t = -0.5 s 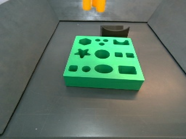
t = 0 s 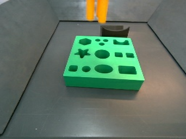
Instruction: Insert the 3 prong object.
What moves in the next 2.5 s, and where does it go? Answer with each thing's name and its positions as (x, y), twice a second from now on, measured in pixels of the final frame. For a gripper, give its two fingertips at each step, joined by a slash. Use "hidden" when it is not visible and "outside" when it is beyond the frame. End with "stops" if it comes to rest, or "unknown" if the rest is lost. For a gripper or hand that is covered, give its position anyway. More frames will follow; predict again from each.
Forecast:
orange three-prong peg: (98, 2) (108, 7) (111, 14) (108, 21) (102, 25) (103, 27)
gripper: outside (115, 2)/(101, 1) (116, 12)/(105, 11) (112, 21)/(103, 18) (103, 26)/(97, 22) (107, 27)/(100, 23)

